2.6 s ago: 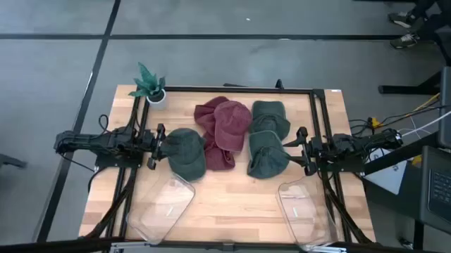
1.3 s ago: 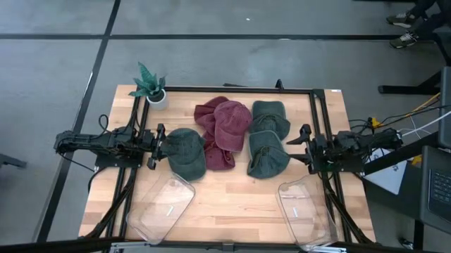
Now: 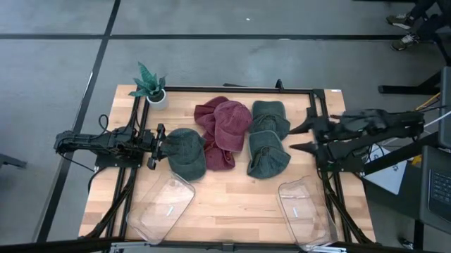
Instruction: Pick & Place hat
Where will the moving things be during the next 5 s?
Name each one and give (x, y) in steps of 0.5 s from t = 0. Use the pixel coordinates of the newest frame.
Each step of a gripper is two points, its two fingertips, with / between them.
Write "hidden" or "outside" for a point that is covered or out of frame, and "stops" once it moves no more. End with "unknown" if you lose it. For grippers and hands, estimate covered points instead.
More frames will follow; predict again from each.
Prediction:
dark green cap: (268, 155) (268, 155) (268, 155) (268, 155) (268, 155) (268, 155) (268, 155) (265, 156) (267, 151) (271, 142) (273, 122)
robot's right gripper: (286, 148)/(285, 135) (272, 163)/(272, 153) (263, 171)/(265, 162) (273, 167)/(277, 158) (281, 158)/(286, 149) (285, 159)/(291, 151) (278, 159)/(284, 152) (277, 158)/(280, 155) (277, 158)/(278, 157) (286, 145)/(286, 145) (292, 123)/(293, 122)

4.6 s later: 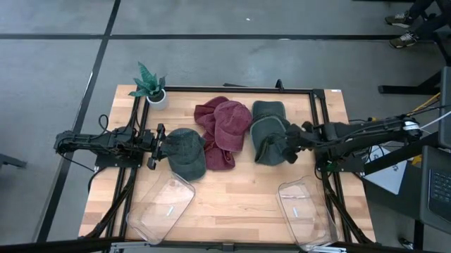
dark green cap: (271, 141) (273, 119) (277, 115) (272, 119) (268, 125) (272, 135) (271, 144) (268, 153) (266, 160) stops
robot's right gripper: (287, 142)/(288, 142) (293, 120)/(294, 119) (297, 109)/(298, 108) (290, 113)/(291, 113) (284, 127)/(284, 126) (285, 146)/(285, 145) (284, 158)/(285, 156) (279, 171)/(282, 162) (279, 180)/(283, 166) (281, 156)/(289, 146) (280, 153)/(288, 145)

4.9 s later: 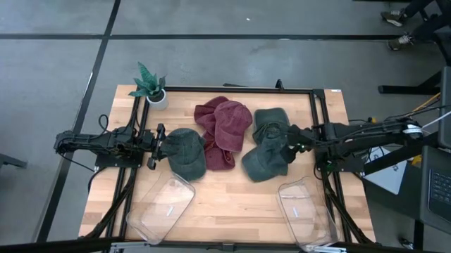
dark green cap: (266, 160) (266, 160) (265, 160) (263, 161) (261, 160) (258, 160) (261, 153) (267, 153) (278, 161) (290, 194) (309, 213)
robot's right gripper: (281, 152)/(290, 145) (276, 153)/(283, 145) (274, 157)/(278, 150) (275, 153)/(277, 150) (274, 152)/(275, 151) (269, 151)/(269, 151) (266, 147)/(266, 146) (269, 142)/(269, 142) (277, 153)/(276, 153) (298, 189)/(297, 189) (315, 206)/(315, 205)

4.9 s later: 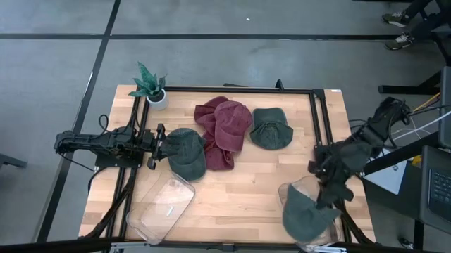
dark green cap: (309, 214) (310, 205) (315, 198) (309, 200) (308, 204) stops
robot's right gripper: (317, 209)/(316, 208) (321, 200)/(321, 199) (316, 198)/(317, 197) (304, 202)/(304, 201) (319, 201)/(320, 200) (323, 200)/(325, 196) (325, 196)/(327, 187) (327, 189)/(327, 180) (328, 213)/(323, 200) (342, 237)/(337, 226) outside

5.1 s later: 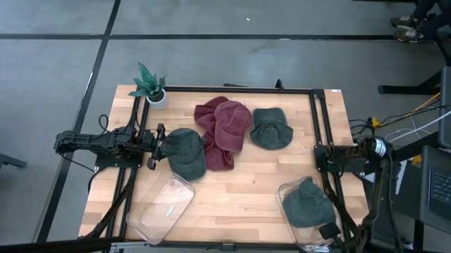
dark green cap: (308, 204) (307, 202) (301, 190) (295, 181) stops
clear plastic tray: (307, 213) (306, 210) (301, 197) (295, 187) stops
robot's right gripper: outside outside (314, 230)/(314, 230) (301, 208)/(301, 207) (284, 200)/(284, 200) (255, 180)/(255, 175) (253, 140)/(257, 132) (264, 132)/(269, 125) (271, 143)/(275, 137) (269, 146)/(276, 137) (271, 151)/(277, 143)

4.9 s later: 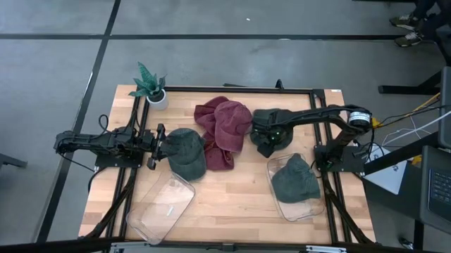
dark green cap: (271, 129) (271, 129) (268, 130) (254, 133) (240, 137) (235, 138) (229, 138) (224, 139) stops
robot's right gripper: (270, 150)/(277, 143) (270, 150)/(274, 144) (267, 147)/(268, 146) (248, 146)/(248, 146) (235, 137)/(235, 137) (225, 128)/(224, 128) (224, 136)/(224, 136) (232, 144)/(232, 144) (245, 139)/(247, 137) (252, 138)/(257, 134) (244, 140)/(250, 135)

